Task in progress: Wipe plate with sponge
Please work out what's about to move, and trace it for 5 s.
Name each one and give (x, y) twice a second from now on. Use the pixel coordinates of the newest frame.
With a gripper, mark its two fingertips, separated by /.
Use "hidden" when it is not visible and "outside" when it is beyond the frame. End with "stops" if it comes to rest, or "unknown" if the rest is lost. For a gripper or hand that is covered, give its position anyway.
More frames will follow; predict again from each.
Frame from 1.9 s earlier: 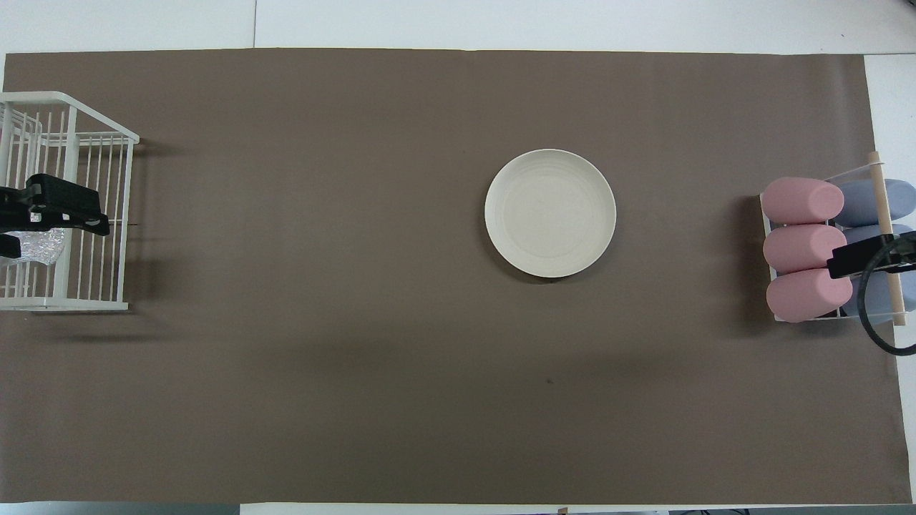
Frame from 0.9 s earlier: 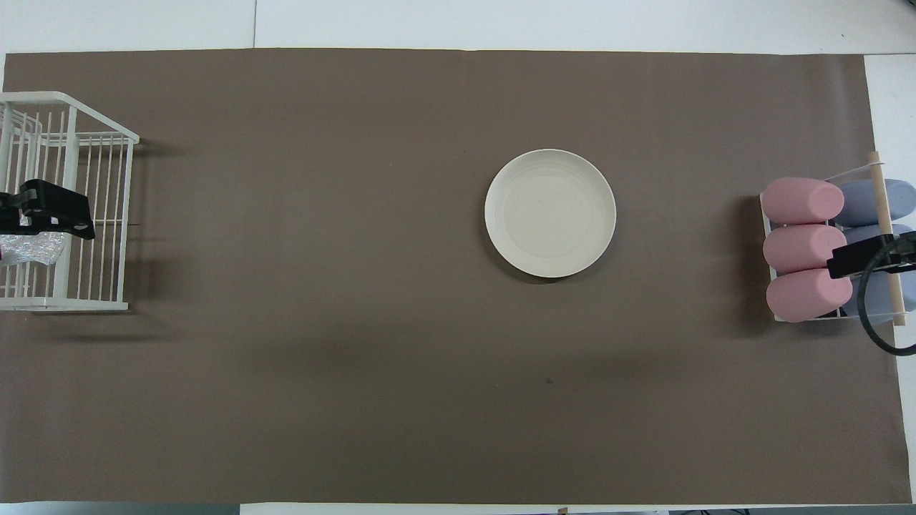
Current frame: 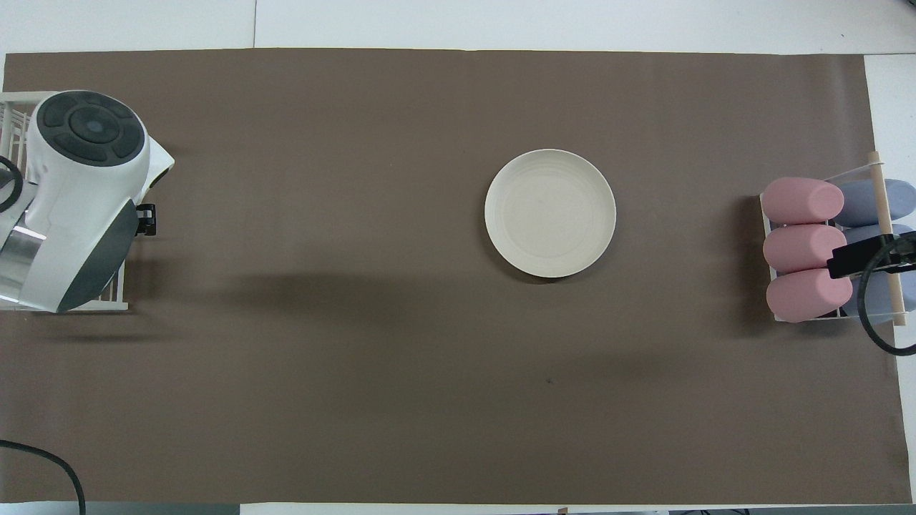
silver mesh sponge: hidden hidden hidden hidden hidden (36, 223) (137, 217) (220, 214) (315, 279) (397, 309) (430, 311)
robot's left gripper: (116, 233)/(34, 232) (93, 234)/(14, 230) (79, 235)/(1, 233) (58, 239)/(25, 239) (43, 239)/(40, 239) (29, 207)/(26, 207) (124, 198)/(122, 199) (184, 188)/(183, 189) (279, 272)/(278, 273) (379, 309)/(378, 309) (412, 308)/(412, 309)
robot's right gripper: outside/(835, 267) outside/(835, 267) outside/(835, 267) outside/(835, 267) outside/(835, 267) outside/(834, 249) (838, 270)/(774, 214) (777, 270)/(740, 195) (736, 279)/(708, 202) (596, 298)/(575, 218) (486, 336)/(476, 257)

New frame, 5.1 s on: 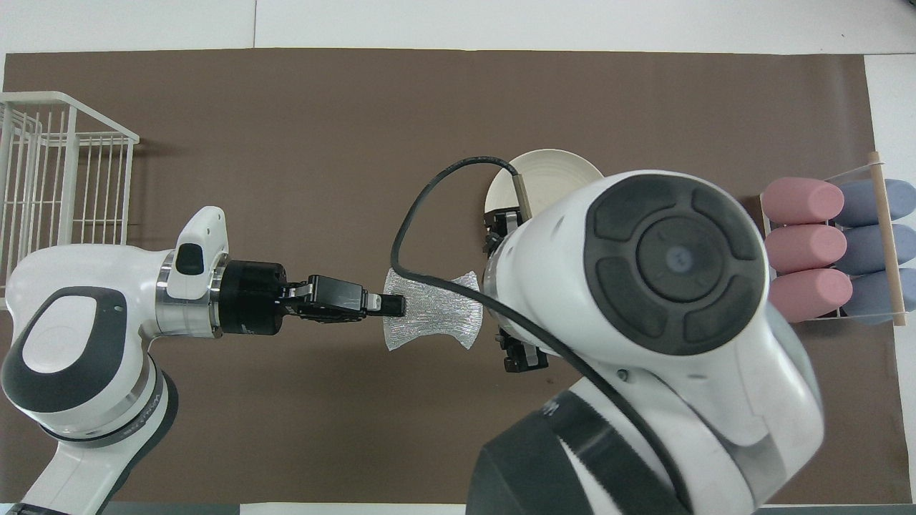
silver mesh sponge: (434, 310) (445, 312) (448, 312) (448, 314) (458, 304) (498, 266) (529, 238) (542, 233) (554, 230) (527, 237) (559, 221)
robot's left gripper: (416, 310)/(416, 310) (417, 310)/(417, 310) (418, 310)/(417, 310) (422, 314)/(421, 314) (424, 315)/(422, 319) (402, 321)/(382, 334) (335, 310)/(305, 322) (280, 313)/(239, 321) (214, 288)/(166, 305) (181, 272)/(131, 292) (179, 270)/(129, 291)
robot's right gripper: (479, 340)/(469, 261) (469, 351)/(458, 274) (469, 364)/(458, 292) (459, 337)/(455, 318) (459, 329)/(458, 323) (515, 255)/(513, 250) (534, 236)/(533, 232) (539, 233)/(538, 230) (574, 220)/(572, 216) (523, 235)/(521, 231) (570, 215)/(568, 212)

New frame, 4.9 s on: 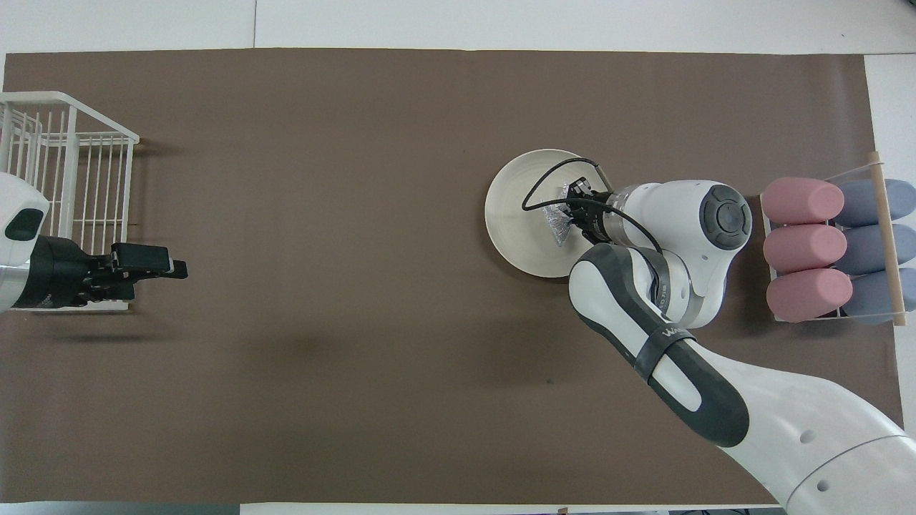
silver mesh sponge: (564, 219) (522, 236) (500, 240) (537, 221) (505, 239) (463, 249) (458, 249) (458, 249) (457, 251) (450, 255) (369, 242)
robot's left gripper: (179, 270)/(129, 291) (181, 270)/(131, 290) (182, 270)/(132, 290) (198, 270)/(147, 291) (296, 254)/(262, 290) (360, 237)/(337, 278) (400, 233)/(376, 263) (445, 232)/(417, 259) (441, 244)/(439, 246) (438, 249)/(437, 251) (351, 234)/(350, 236)
robot's right gripper: (566, 216)/(565, 213) (531, 229)/(529, 225) (507, 238)/(505, 234) (553, 216)/(550, 212) (519, 242)/(517, 237) (468, 254)/(466, 249) (470, 249)/(468, 243) (470, 249)/(468, 243) (470, 249)/(468, 244) (490, 262)/(480, 242) (671, 234)/(612, 185)

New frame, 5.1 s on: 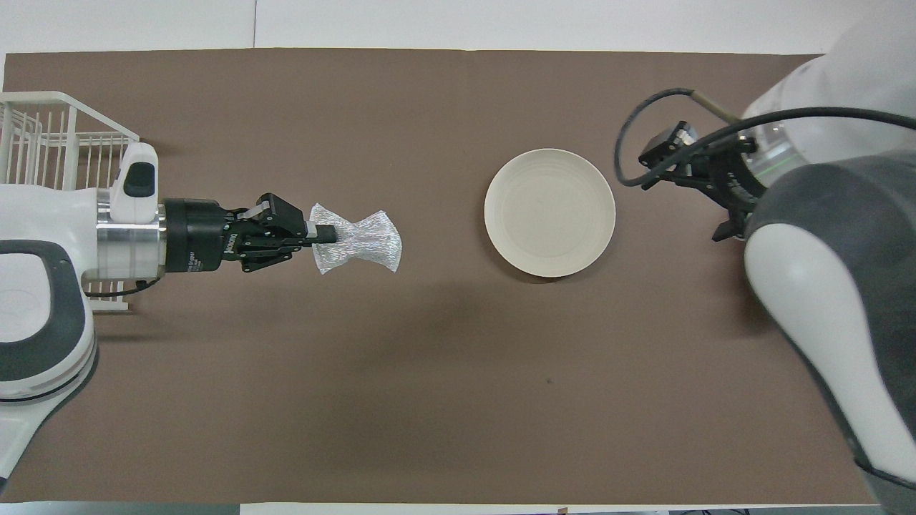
silver mesh sponge: (356, 240) (227, 248) (86, 255) hidden hidden hidden hidden hidden hidden (40, 200) (40, 200)
robot's left gripper: (332, 233)/(331, 235) (200, 238)/(198, 239) (60, 235)/(57, 236) outside outside (21, 199)/(18, 198) (37, 202)/(31, 201) (65, 207)/(4, 194) (80, 197)/outside (54, 187)/outside (71, 235)/outside
robot's right gripper: (711, 230)/(647, 183) (810, 221)/(732, 202) (859, 224)/(779, 219) (869, 226)/(790, 227) (893, 232)/(815, 233) stops

